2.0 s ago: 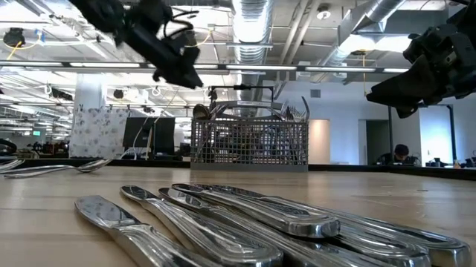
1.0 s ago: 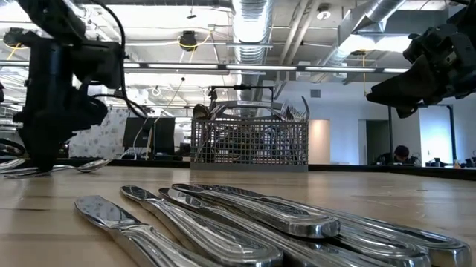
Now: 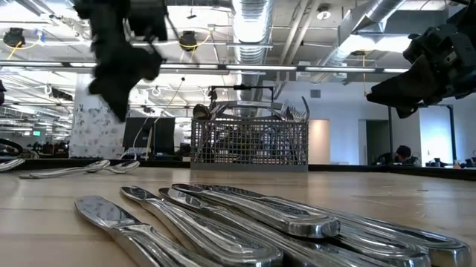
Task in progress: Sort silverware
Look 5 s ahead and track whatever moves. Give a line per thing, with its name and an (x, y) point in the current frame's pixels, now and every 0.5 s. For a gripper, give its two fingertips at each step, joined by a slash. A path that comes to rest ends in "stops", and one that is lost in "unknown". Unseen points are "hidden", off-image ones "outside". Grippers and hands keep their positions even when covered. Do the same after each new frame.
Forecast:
silver spoon: (80, 169) (131, 136) (182, 103) (195, 106) (200, 119) (204, 131) stops
silver spoon: (65, 168) (62, 168) (59, 168) (59, 168) (59, 168) (59, 168) (63, 168) (70, 168) (96, 154) (142, 118) (187, 82)
robot's left gripper: (121, 122)/(123, 121) (103, 178)/(109, 178) (189, 113)/(189, 112) (218, 73)/(218, 73) (213, 100)/(216, 100) (133, 98)/(140, 96) (53, 160)/(56, 161) (168, 118)/(168, 118) (146, 112)/(147, 112) (84, 176)/(90, 177) (177, 135)/(177, 135)

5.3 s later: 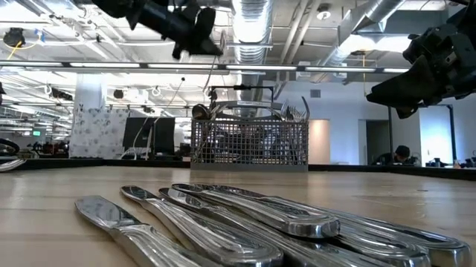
silver spoon: (215, 61) (211, 100) (208, 132) stops
silver spoon: (6, 166) (6, 166) (6, 166) (6, 166) (6, 166) (7, 167) (43, 166) (103, 164) (132, 171) (129, 171) (191, 99)
robot's left gripper: (221, 52)/(221, 52) (217, 89)/(217, 89) (180, 85)/(187, 83) (59, 102)/(66, 101) outside outside (9, 171)/(7, 173) (122, 167)/(124, 166) (138, 152)/(144, 152) (141, 174)/(146, 174) (218, 85)/(218, 85)

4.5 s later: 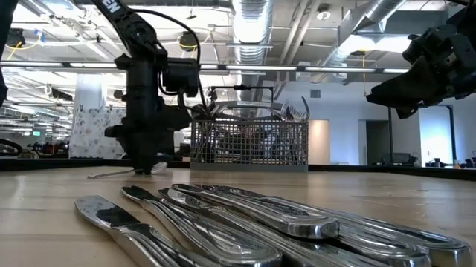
silver spoon: (129, 171) (191, 99) (211, 76) (210, 94) (210, 120) (209, 131) stops
silver table knife: (348, 222) (348, 222) (348, 222) (348, 222) (348, 222) (348, 222) (348, 222) (348, 222) (348, 222) (348, 222) (335, 209)
robot's left gripper: (141, 174)/(146, 174) (218, 85)/(218, 85) (214, 66)/(214, 66) (214, 91)/(215, 91) (204, 82)/(208, 81) (183, 91)/(187, 89) (195, 81)/(200, 76) (199, 59)/(200, 49) (149, 109)/(141, 101) (165, 101)/(158, 91) (164, 103)/(157, 94)
robot's right gripper: (371, 92)/(367, 98) (371, 92)/(367, 98) (371, 92)/(367, 98) (371, 92)/(367, 98) (371, 92)/(367, 98) (371, 92)/(367, 98) (369, 86)/(365, 92) (355, 31)/(350, 43) (273, 85)/(278, 98) (224, 144)/(228, 153) (258, 189)/(258, 188)

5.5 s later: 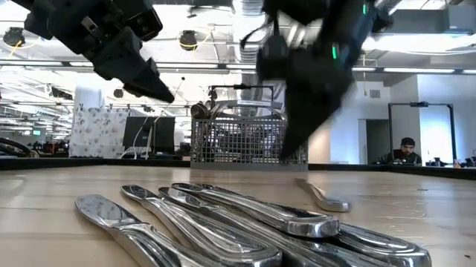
silver table knife: (322, 197) (321, 195) (319, 194) (362, 196) (350, 195) (345, 194) (346, 195) (352, 195) (377, 195) (387, 191) (391, 177)
robot's left gripper: (173, 97)/(167, 90) (222, 118)/(218, 117) (290, 179)/(292, 183) (318, 187)/(325, 188) (306, 177)/(313, 178) (294, 158)/(292, 166) (298, 187)/(300, 189) (308, 189)/(312, 191) (316, 216)/(321, 218) (322, 212)/(327, 213) (318, 193)/(322, 193)
robot's right gripper: (282, 161)/(282, 161) (336, 136)/(340, 139) (352, 192)/(354, 191) (336, 193)/(337, 191) (337, 174)/(337, 173) (334, 145)/(337, 148) (351, 176)/(355, 180) (328, 185)/(345, 199) (327, 184)/(341, 196) (322, 190)/(333, 200) (334, 192)/(334, 192)

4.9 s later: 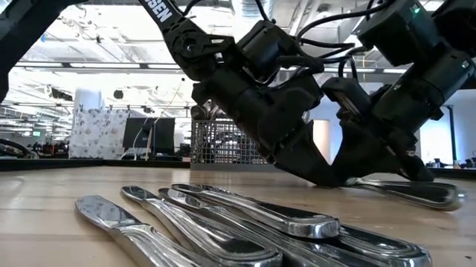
silver table knife: (403, 191) (341, 119) (289, 71) (264, 99) (260, 125) (260, 132) stops
silver table knife: (320, 224) (320, 224) (320, 224) (320, 224) (320, 224) (320, 224) (320, 224) (320, 224) (318, 221) (308, 204) (299, 189)
robot's left gripper: (322, 205)/(327, 206) (269, 91)/(271, 85) (210, 17)/(212, 8) (172, 42)/(173, 31) (172, 40)/(173, 31) (200, 69)/(202, 61) (209, 80)/(213, 72) (210, 79)/(214, 71) (210, 79)/(214, 71) (206, 83)/(210, 76) (199, 97)/(200, 94)
robot's right gripper: (334, 198)/(335, 198) (309, 114)/(309, 114) (288, 38)/(288, 38) (258, 81)/(258, 81) (264, 81)/(269, 85) (297, 77)/(286, 88) (241, 135)/(236, 138) (218, 153)/(218, 153) (222, 170)/(222, 170) (237, 205)/(237, 205) (260, 175)/(260, 175)

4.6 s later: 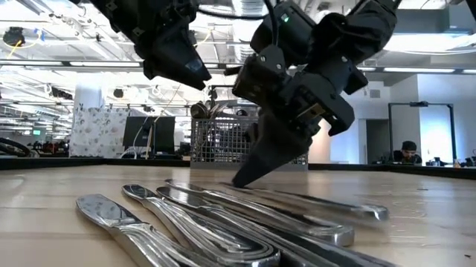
silver table knife: (306, 201) (297, 186) (299, 187) (299, 187) (307, 186) (321, 185) (327, 184) (328, 171) (303, 114) (264, 85) (255, 129)
robot's left gripper: (205, 84)/(209, 77) (202, 96)/(204, 94) (233, 145)/(233, 145) (261, 180)/(262, 183) (266, 177)/(267, 180) (271, 199)/(273, 202) (275, 195)/(278, 198) (274, 189)/(277, 190) (243, 80)/(244, 74) (206, 51)/(208, 43) (198, 59)/(199, 51)
robot's right gripper: (246, 200)/(246, 200) (261, 160)/(261, 160) (309, 140)/(309, 140) (297, 161)/(309, 171) (277, 181)/(292, 192) (280, 183)/(295, 195) (277, 191)/(290, 201) (297, 192)/(297, 192) (271, 70)/(271, 70) (263, 59)/(263, 59) (268, 47)/(271, 55)

